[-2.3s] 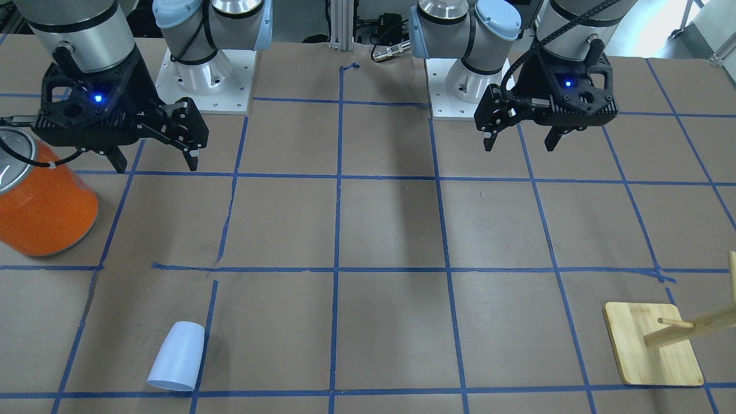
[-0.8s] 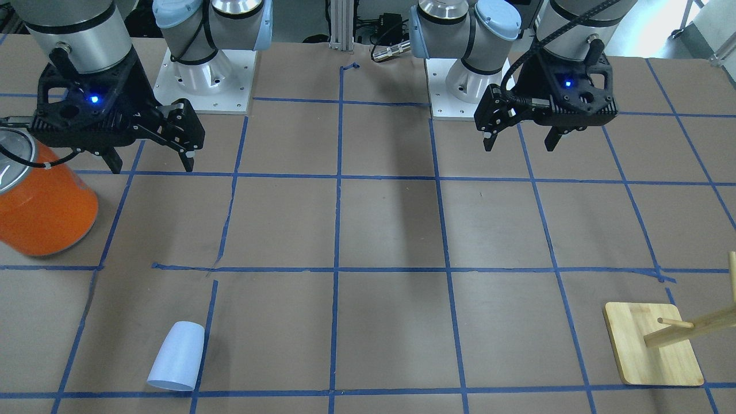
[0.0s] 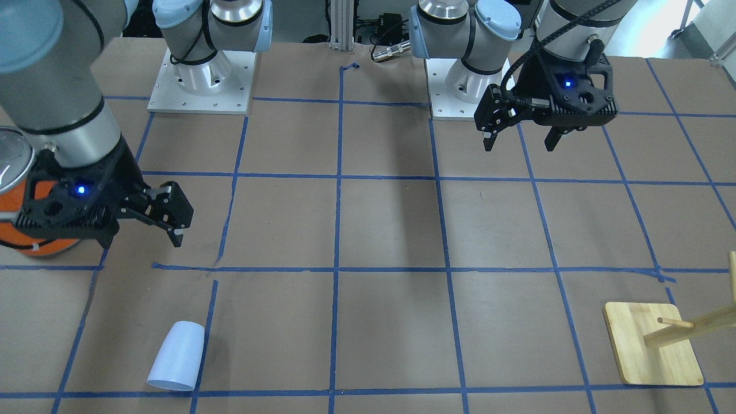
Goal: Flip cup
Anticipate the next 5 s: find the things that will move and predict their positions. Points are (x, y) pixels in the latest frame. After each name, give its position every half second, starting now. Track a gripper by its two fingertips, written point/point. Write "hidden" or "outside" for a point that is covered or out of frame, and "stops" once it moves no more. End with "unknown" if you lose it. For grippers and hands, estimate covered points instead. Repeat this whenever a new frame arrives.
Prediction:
light blue cup: (178, 355) (178, 355) (178, 355) (195, 352) (216, 347) (240, 342) (320, 312) (350, 297) (354, 291) (357, 285) (359, 285)
robot's right gripper: (179, 244)/(114, 246) (186, 330)/(130, 331) (199, 353)/(149, 354) (205, 361)/(157, 362) (202, 362)/(161, 363) (267, 337)/(225, 349) (348, 295)/(318, 321) (367, 283)/(357, 316) (360, 278)/(362, 310) (362, 271)/(365, 303) (362, 266)/(366, 304)

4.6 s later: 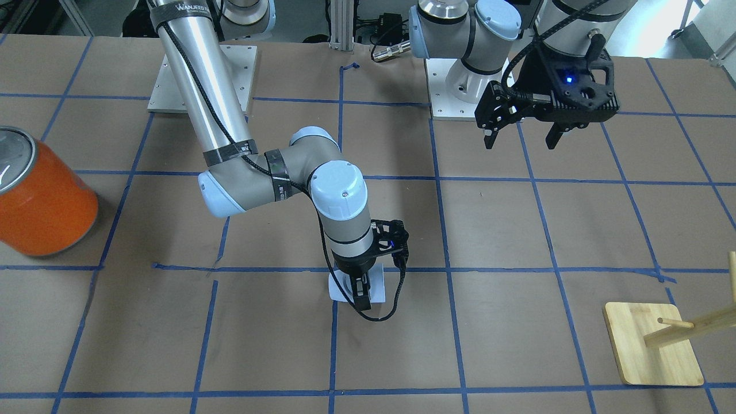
light blue cup: (358, 284) (359, 285) (359, 285) (359, 285) (359, 285) (359, 285) (359, 285) (359, 285) (359, 285) (356, 287) (373, 290)
robot's left gripper: (545, 146)/(489, 147) (545, 146)/(489, 147) (545, 146)/(489, 146) (523, 159)/(471, 156) (476, 207)/(434, 200) (430, 263)/(396, 255) (405, 286)/(379, 278) (390, 285)/(366, 279) (374, 282)/(352, 278) (363, 286)/(353, 285) (360, 290)/(359, 290)
robot's right gripper: (363, 271)/(366, 303) (362, 266)/(366, 303) (345, 241)/(343, 281) (244, 180)/(207, 221) (178, 145)/(115, 171) (170, 141)/(104, 162) (171, 140)/(106, 160) (171, 140)/(106, 160) (171, 145)/(107, 153) (172, 148)/(113, 144) (173, 147)/(114, 142)

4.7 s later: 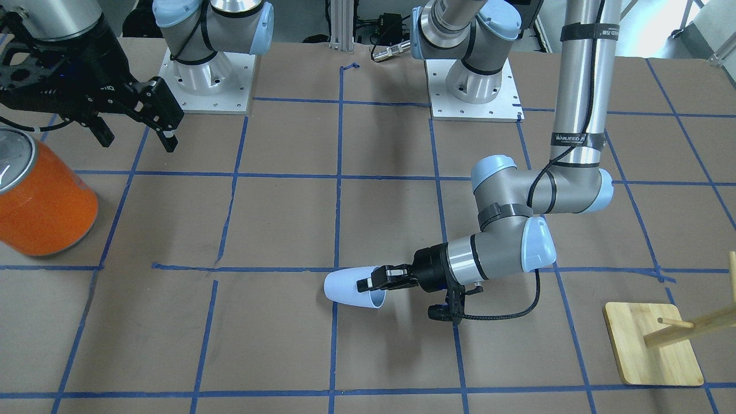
light blue cup: (355, 287) (384, 292) (413, 296) (455, 310) (501, 327) (532, 339) stops
robot's left gripper: (359, 287)/(357, 287) (364, 294)/(363, 294) (401, 297)/(399, 298) (480, 295)/(478, 295) (519, 322)/(517, 322) (516, 338)/(514, 338) (514, 337)/(512, 337) (532, 332)/(507, 330) (549, 270)/(495, 267) (533, 185)/(475, 184) (544, 136)/(484, 135)

